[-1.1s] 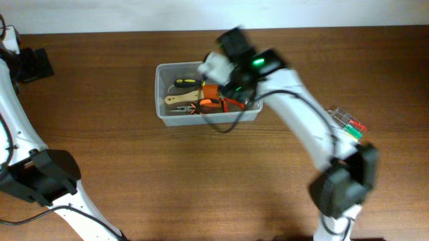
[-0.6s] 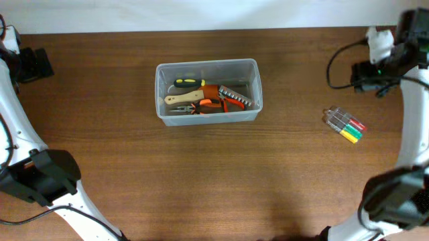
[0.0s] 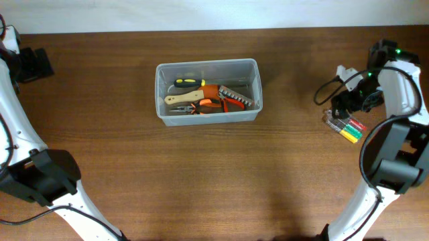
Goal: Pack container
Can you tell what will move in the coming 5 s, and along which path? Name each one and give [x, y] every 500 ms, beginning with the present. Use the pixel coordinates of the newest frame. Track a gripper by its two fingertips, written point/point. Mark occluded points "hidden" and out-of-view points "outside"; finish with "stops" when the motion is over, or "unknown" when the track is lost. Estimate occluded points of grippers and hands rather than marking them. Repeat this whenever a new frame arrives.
clear case of colored screwdrivers: [345, 125] [344, 125] [343, 126] [339, 125] [335, 126] [306, 96] [245, 72] [208, 88] [214, 100] [223, 103] [223, 103]
robot's right gripper: [335, 117]/[357, 108] [334, 130]/[352, 120] [332, 131]/[349, 123] [329, 128]/[346, 125] [323, 126]/[340, 128] [303, 97]/[319, 98] [218, 65]/[231, 52] [201, 97]/[202, 80] [210, 100]/[218, 70] [216, 67]/[247, 36] [298, 62]/[354, 33]

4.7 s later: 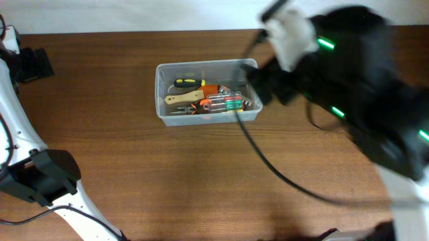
robot's left gripper: [11, 82]/[50, 70] [11, 82]/[50, 70] [11, 82]/[50, 70] [12, 82]/[50, 70] [12, 82]/[50, 70] [12, 82]/[50, 70] [13, 81]/[53, 69] [53, 93]/[104, 91] [97, 142]/[139, 142] [108, 158]/[145, 158] [107, 158]/[145, 158]
robot's right gripper: [244, 65]/[285, 30] [346, 59]/[410, 42] [347, 137]/[404, 127] [296, 169]/[331, 160] [291, 175]/[323, 167] stops

